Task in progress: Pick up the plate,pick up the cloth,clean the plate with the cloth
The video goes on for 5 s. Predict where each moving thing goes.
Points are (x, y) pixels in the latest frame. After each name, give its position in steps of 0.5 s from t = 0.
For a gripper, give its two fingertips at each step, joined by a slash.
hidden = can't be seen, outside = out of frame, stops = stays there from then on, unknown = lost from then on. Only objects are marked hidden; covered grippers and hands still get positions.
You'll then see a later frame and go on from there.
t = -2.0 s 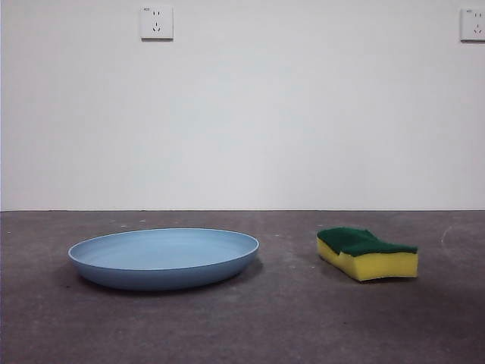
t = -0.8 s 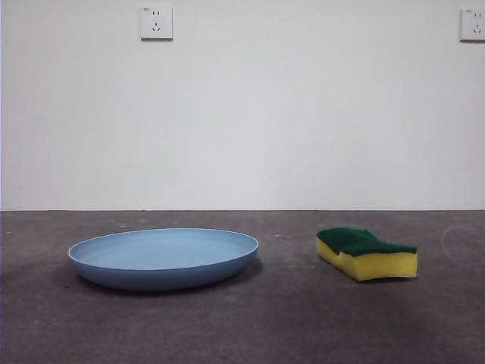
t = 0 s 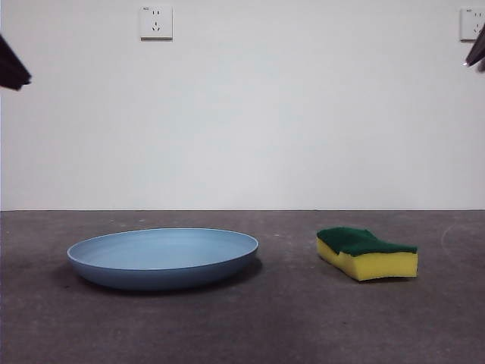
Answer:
blue plate: (163, 259) (163, 259) (163, 259) (163, 259) (163, 260) (161, 206) (139, 145) (127, 130) (127, 130) (140, 152) (227, 165)
yellow and green sponge: (367, 254) (367, 254) (367, 254) (367, 254) (367, 254) (367, 254) (367, 254) (367, 254) (365, 255) (341, 175) (289, 100)
left gripper: (19, 88)/(30, 80) (33, 127)/(86, 93) (71, 217)/(122, 205) (78, 242)/(111, 237) (88, 250)/(103, 251) (90, 189)/(99, 191) (67, 120)/(78, 123) (55, 102)/(65, 107) (55, 102)/(65, 107) (69, 124)/(79, 128) (146, 142)/(155, 144)
right gripper: (465, 64)/(480, 71) (431, 51)/(483, 87) (431, 51)/(483, 87) (431, 51)/(483, 87) (431, 51)/(483, 87) (394, 63)/(459, 100) (341, 150)/(410, 165) (330, 234)/(387, 228) (346, 255)/(374, 247) (337, 169)/(347, 167) (287, 90)/(297, 92)

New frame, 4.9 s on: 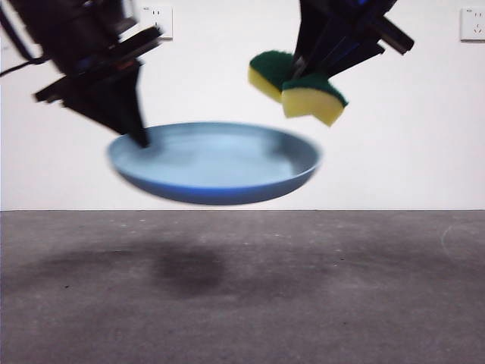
blue plate: (214, 162) (272, 175) (239, 180) (257, 172) (268, 155) (246, 178) (241, 175) (209, 190) (196, 231) (193, 261) (194, 261)
yellow and green sponge: (296, 88) (263, 147) (313, 189) (303, 158) (207, 154) (327, 177) (239, 134) (263, 101) (317, 70) (358, 107) (368, 212)
left gripper: (136, 143)/(145, 146) (184, 137)/(193, 140) (159, 145)/(169, 148) (166, 140)/(176, 143) (176, 131)/(186, 133) (155, 145)/(166, 148) (154, 146)/(164, 149) (132, 159)/(142, 162) (121, 209)/(139, 211) (111, 198)/(150, 197) (84, 120)/(143, 118)
right gripper: (294, 78)/(305, 80) (261, 136)/(271, 138) (304, 187)/(317, 181) (299, 160)/(309, 155) (199, 153)/(212, 153) (319, 181)/(329, 174) (236, 132)/(247, 130) (254, 97)/(264, 97) (307, 67)/(318, 66) (348, 105)/(359, 102) (358, 211)/(370, 206)

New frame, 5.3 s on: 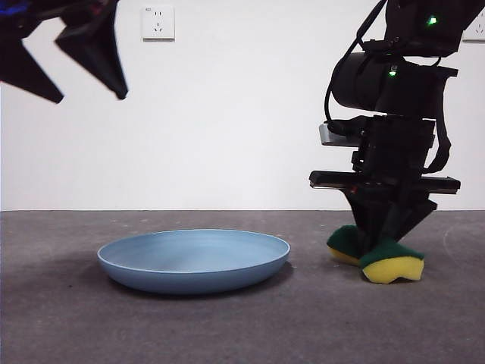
yellow and green sponge: (375, 255) (391, 253) stops
left gripper: (60, 101)/(123, 98) (53, 103)/(115, 100) (74, 99)/(90, 99) (52, 78)/(57, 75) (18, 102)/(23, 96) outside outside outside outside outside outside
right gripper: (364, 253)/(377, 248) (337, 259)/(413, 248) (355, 148)/(384, 150) (358, 129)/(361, 133) (366, 138)/(369, 143) (366, 138)/(369, 143) (366, 138)/(369, 143) (374, 133)/(377, 139) (399, 117)/(402, 123) outside outside

